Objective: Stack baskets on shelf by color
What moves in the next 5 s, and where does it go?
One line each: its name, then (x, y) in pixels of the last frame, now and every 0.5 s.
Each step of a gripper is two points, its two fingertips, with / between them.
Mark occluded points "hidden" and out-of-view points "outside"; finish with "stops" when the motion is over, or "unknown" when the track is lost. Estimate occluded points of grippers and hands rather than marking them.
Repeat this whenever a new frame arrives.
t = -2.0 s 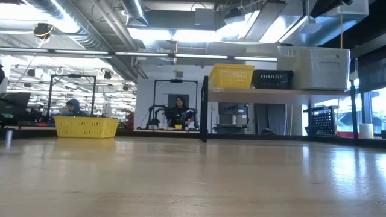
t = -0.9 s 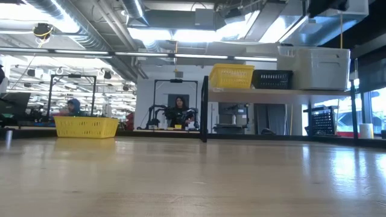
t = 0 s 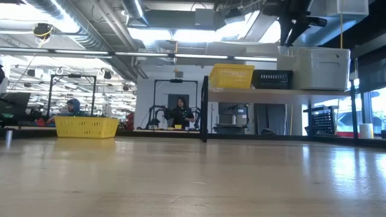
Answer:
white plastic bin: (313, 66) (313, 66) (313, 66) (312, 66) (308, 67) (308, 67) (310, 65) (313, 50) (312, 40) (307, 34) (310, 32)
right gripper: (282, 46)/(288, 46) (279, 53)/(285, 54) (279, 54)/(286, 54) (279, 58)/(286, 57) (279, 61)/(282, 60) (280, 63)/(282, 61) (282, 60)/(283, 60) (286, 49)/(288, 48) (285, 40)/(287, 39) (280, 31)/(282, 30) (283, 29)/(285, 28)

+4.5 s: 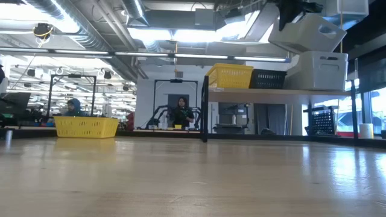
white plastic bin: (307, 34) (310, 32) (313, 30) (315, 35) (318, 39) (316, 41) (315, 43) (314, 43) (314, 33) (314, 23) (324, 21)
right gripper: (280, 31)/(282, 30) (283, 29)/(285, 28) (286, 27)/(288, 25) (288, 32)/(290, 31) (290, 38)/(292, 37) (289, 40)/(291, 39) (288, 43)/(289, 42) (287, 42)/(289, 40) (288, 26)/(290, 25) (290, 11)/(292, 10) (298, 8)/(300, 7)

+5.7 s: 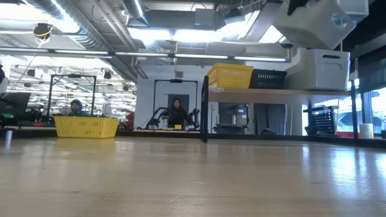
white plastic bin: (314, 22) (315, 29) (315, 36) (315, 43) (315, 46) (314, 48) (312, 52) (310, 56) stops
right gripper: (288, 16)/(290, 14) (288, 25)/(290, 24) (288, 34)/(290, 33) (288, 43)/(290, 42) (288, 47)/(289, 45) (287, 50)/(289, 49) (284, 55)/(286, 54) (282, 58)/(284, 57) (282, 53)/(284, 52) (280, 43)/(285, 43) (279, 33)/(285, 34)

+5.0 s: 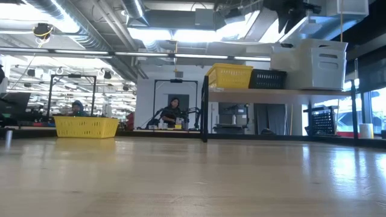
yellow slotted basket: (86, 127) (86, 127) (86, 127) (86, 127) (86, 127) (86, 127) (86, 127) (86, 127) (86, 127) (85, 127) (99, 116)
left gripper: outside outside outside outside (123, 33)/(127, 32) (106, 69)/(110, 68) (104, 96)/(109, 96) (107, 112)/(113, 112) (108, 118)/(112, 118) (107, 123)/(110, 122) (113, 113)/(115, 112)
right gripper: (279, 33)/(285, 34) (277, 47)/(284, 47) (270, 34)/(275, 35) (265, 20)/(269, 20) (265, 9)/(268, 10) outside outside outside outside outside outside

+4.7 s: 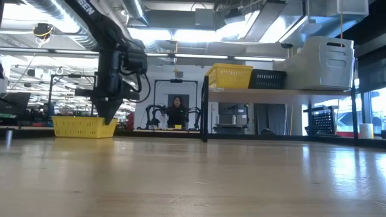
yellow slotted basket: (84, 127) (109, 109) (159, 47) (208, 24) (225, 35) (223, 48) (222, 53) (221, 54) (222, 53) (226, 62) (228, 70)
left gripper: (107, 125)/(109, 124) (117, 105)/(119, 104) (157, 45)/(159, 44) (203, 22)/(205, 21) (220, 34)/(222, 32) (218, 47)/(220, 46) (216, 54)/(218, 53) (214, 55)/(216, 54) (215, 54)/(217, 53) (218, 56)/(220, 55) (213, 42)/(217, 40)

